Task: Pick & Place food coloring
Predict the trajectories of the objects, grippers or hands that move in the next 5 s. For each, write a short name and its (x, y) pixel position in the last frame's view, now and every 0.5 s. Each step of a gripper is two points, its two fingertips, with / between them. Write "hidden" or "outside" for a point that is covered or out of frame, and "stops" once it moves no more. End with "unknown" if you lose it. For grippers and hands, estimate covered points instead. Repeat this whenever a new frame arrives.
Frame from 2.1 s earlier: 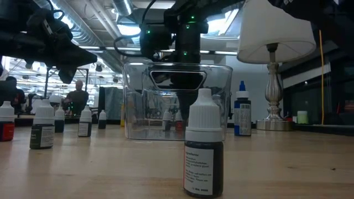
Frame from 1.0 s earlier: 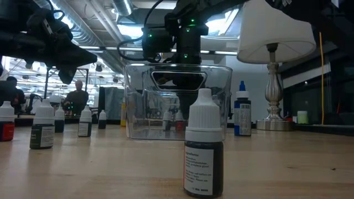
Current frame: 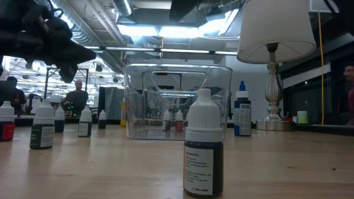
dark food coloring bottle: (102, 119) (102, 119) (102, 119) (102, 119) (102, 119) (102, 119) (102, 119) (102, 119) (102, 119) (102, 119) (104, 111)
robot's left gripper: (96, 57)/(96, 56) (97, 35)/(96, 34) (94, 31)/(94, 31) (93, 62)/(94, 60) (105, 88)/(106, 86) (112, 89)/(112, 84) (109, 91)/(111, 87) (106, 94)/(107, 90) (106, 116)/(107, 115) (103, 121)/(104, 121) (104, 120)/(105, 120)
robot's right gripper: (172, 22)/(176, 24) (185, 10)/(187, 14) (222, 5)/(221, 11) (230, 6)/(229, 11) (229, 3)/(229, 9) (230, 4)/(229, 10) (230, 5)/(229, 11) (230, 7)/(229, 12) (231, 7)/(230, 13) (231, 6)/(230, 12) (232, 10)/(231, 16)

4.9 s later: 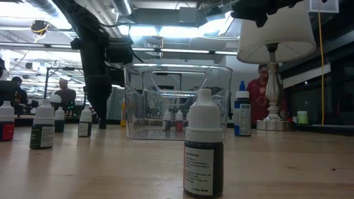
dark food coloring bottle: (102, 119) (110, 76) (117, 33) (131, 13) (156, 28) (159, 45) (162, 67) (167, 90) (171, 108) (173, 119) (175, 121)
robot's left gripper: (104, 120)/(105, 120) (118, 88)/(119, 87) (110, 30)/(111, 27) (151, 2)/outside (159, 27)/(158, 23) (160, 51)/(160, 47) (165, 79)/(164, 77) (170, 91)/(169, 89) (172, 106)/(171, 106) (174, 119)/(174, 119) (174, 119)/(174, 119)

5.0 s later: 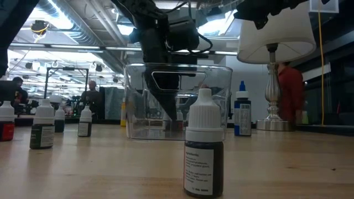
teal food coloring bottle: (59, 119) (59, 119) (59, 119) (59, 119) (59, 119) (59, 119) (59, 119) (59, 119) (84, 82) (114, 35) (141, 33)
robot's left gripper: (174, 119)/(174, 119) (158, 73)/(156, 70) (86, 66)/(85, 62) (69, 67)/(64, 63) (70, 66)/(63, 63) (68, 97)/(62, 92) (64, 116)/(59, 114) (65, 121)/(62, 120) (69, 109)/(68, 108) (117, 38)/(117, 36) (140, 33)/(140, 30)

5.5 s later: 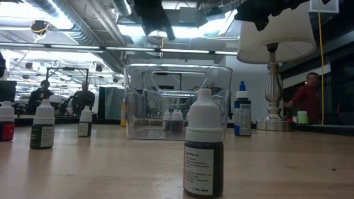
teal food coloring bottle: (168, 30) (169, 35) (172, 44) (182, 70) (191, 95) (190, 103) (189, 111) (188, 119) stops
robot's left gripper: (169, 32)/(169, 29) (168, 35)/(168, 32) (176, 45)/(176, 42) (187, 72)/(187, 70) (193, 97)/(194, 96) (192, 103)/(192, 103) (193, 107)/(193, 107) (190, 117)/(190, 117) (190, 117)/(190, 117) (191, 88)/(190, 86) (118, 65)/(113, 59)
robot's right gripper: (237, 12)/(234, 18) (237, 12)/(234, 18) (237, 12)/(234, 18) (237, 12)/(234, 18) (240, 19)/(237, 25) stops

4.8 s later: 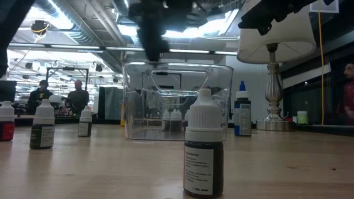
white-labeled food coloring bottle: (85, 122) (85, 122) (85, 122) (85, 122) (85, 122) (85, 122) (85, 122) (104, 89) (128, 47) (153, 6) (154, 40)
robot's left gripper: (153, 68)/(150, 64) (96, 72)/(92, 66) (77, 81)/(71, 74) (81, 85)/(69, 77) (92, 110)/(78, 105) (92, 121)/(81, 118) (92, 118)/(87, 117) (105, 39)/(103, 37) (121, 10)/(120, 7) (155, 5)/(154, 2) (161, 43)/(160, 41)

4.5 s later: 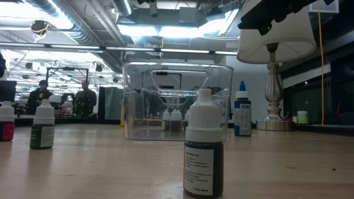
white-labeled food coloring bottle: (153, 6) (154, 40) (155, 74) (157, 96) (161, 102) (164, 108) (165, 113) (165, 117) (165, 120) stops
robot's left gripper: (155, 5)/(154, 2) (161, 43)/(160, 41) (158, 74)/(157, 72) (167, 96)/(166, 95) (167, 105)/(166, 105) (168, 106)/(168, 106) (167, 111)/(166, 111) (168, 115)/(167, 115) (169, 106)/(168, 106) (150, 65)/(149, 65) (85, 54)/(82, 50)

